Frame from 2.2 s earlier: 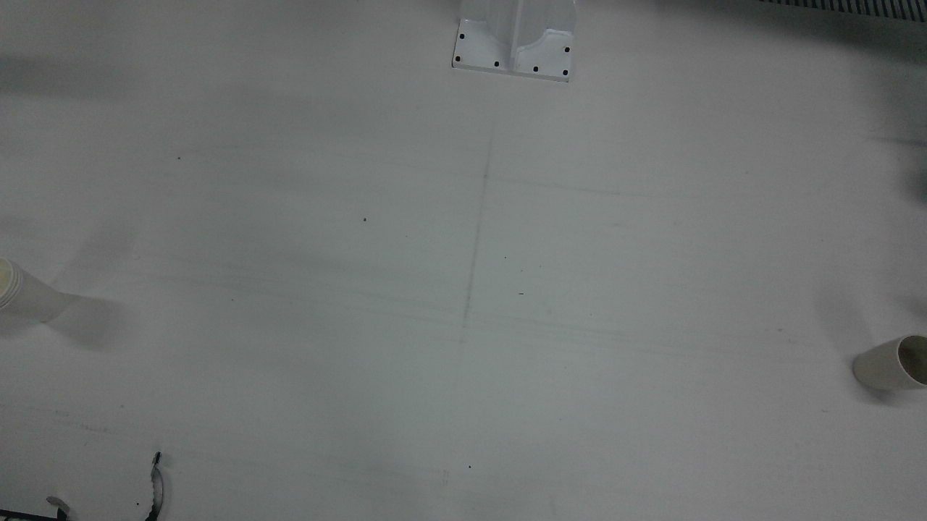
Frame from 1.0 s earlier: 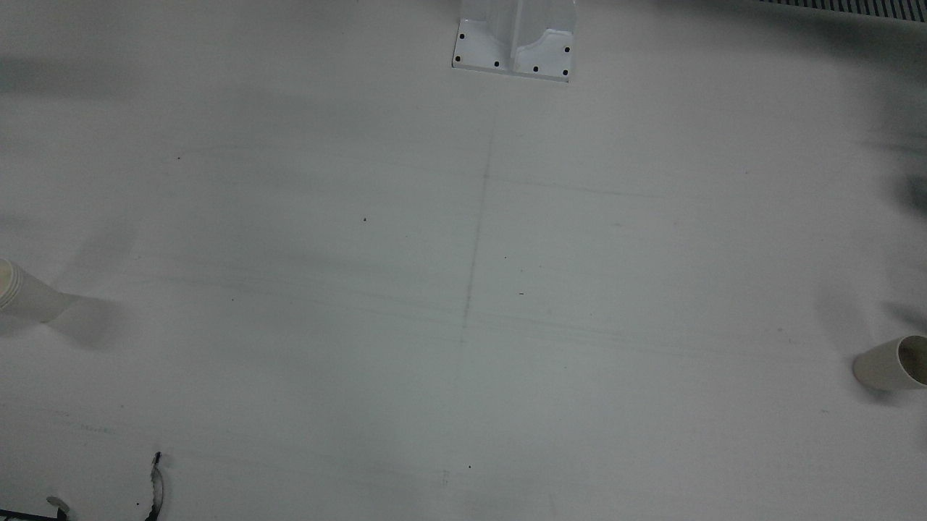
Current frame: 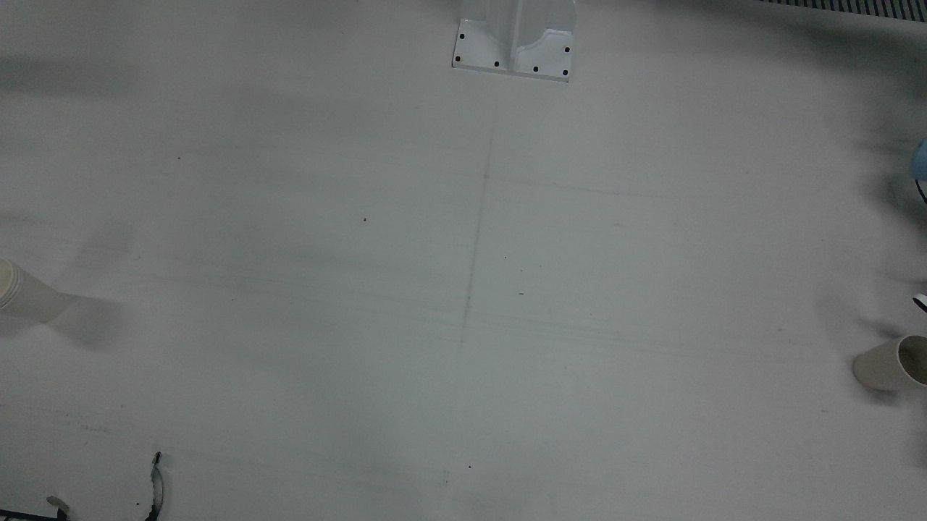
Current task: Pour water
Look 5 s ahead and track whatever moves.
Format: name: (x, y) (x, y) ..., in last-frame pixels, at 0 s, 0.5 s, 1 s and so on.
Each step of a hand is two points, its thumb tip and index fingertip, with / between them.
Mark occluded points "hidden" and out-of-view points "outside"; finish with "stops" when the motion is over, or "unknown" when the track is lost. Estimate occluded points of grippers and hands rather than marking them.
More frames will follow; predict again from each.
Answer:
right robot hand: (913, 297)/(926, 402) (881, 293)/(926, 410) (867, 305)/(906, 402) (857, 320)/(882, 392) (849, 333)/(861, 384) stops

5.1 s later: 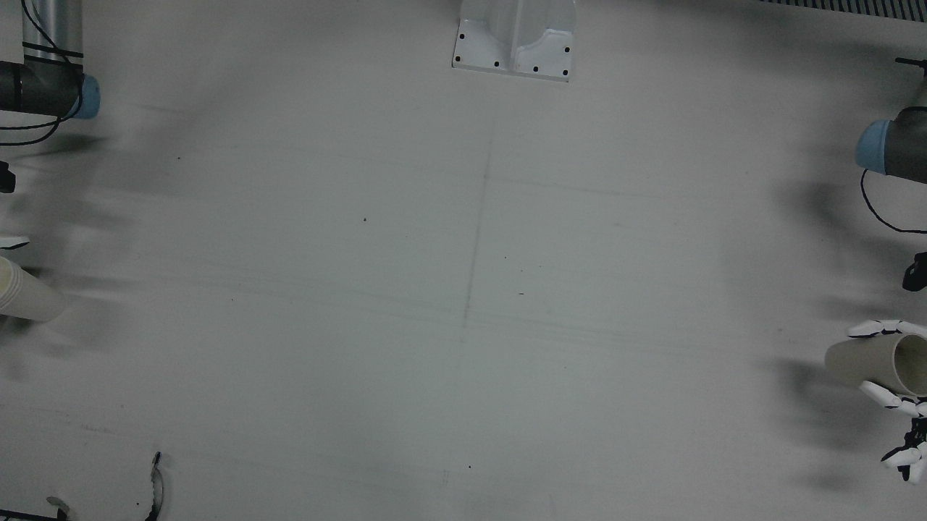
white ribbed-rim paper cup: (16, 291) (10, 282) (4, 273) (0, 266) hidden hidden hidden (348, 130) (164, 132) hidden hidden
beige paper cup: (881, 363) (868, 350) (856, 337) (792, 304) (594, 221) (557, 207) (532, 199) (519, 194) (584, 226) (702, 273) (818, 312)
left robot hand: (29, 240)/(0, 313) (21, 231)/(0, 296) (13, 221)/(0, 279) (7, 214)/(0, 266) outside outside outside (374, 106)/(401, 174) (213, 127)/(192, 150) outside outside
right robot hand: (849, 334)/(862, 384) (834, 320)/(846, 370) (820, 306)/(831, 357) (765, 272)/(761, 323) (609, 190)/(552, 235) (577, 176)/(513, 220) (555, 168)/(489, 211) (543, 163)/(475, 205) (575, 196)/(538, 238) (673, 243)/(667, 286) (794, 280)/(800, 324)

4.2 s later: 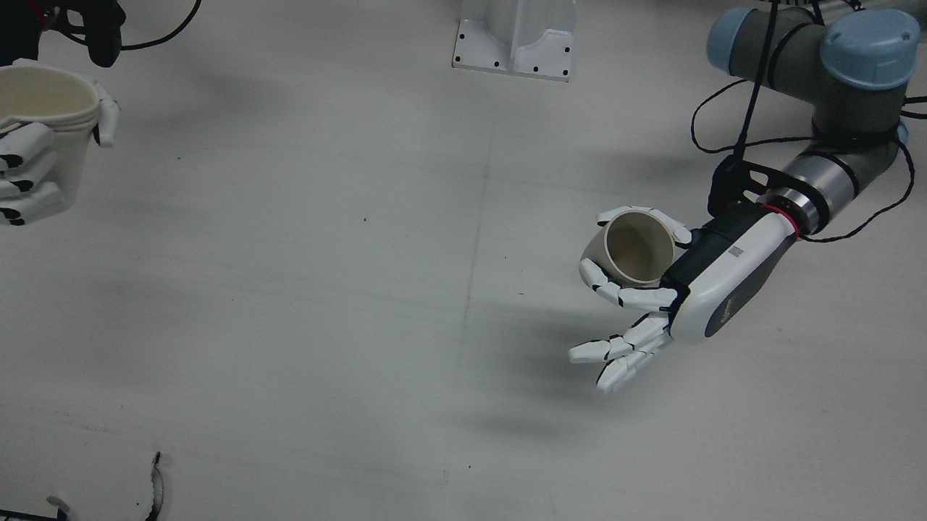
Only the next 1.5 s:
beige paper cup: (630, 249) (746, 288) (862, 327) (922, 352)
right robot hand: (598, 220)/(584, 262) (719, 257)/(717, 300) (839, 294)/(850, 339) (908, 318)/(922, 365)

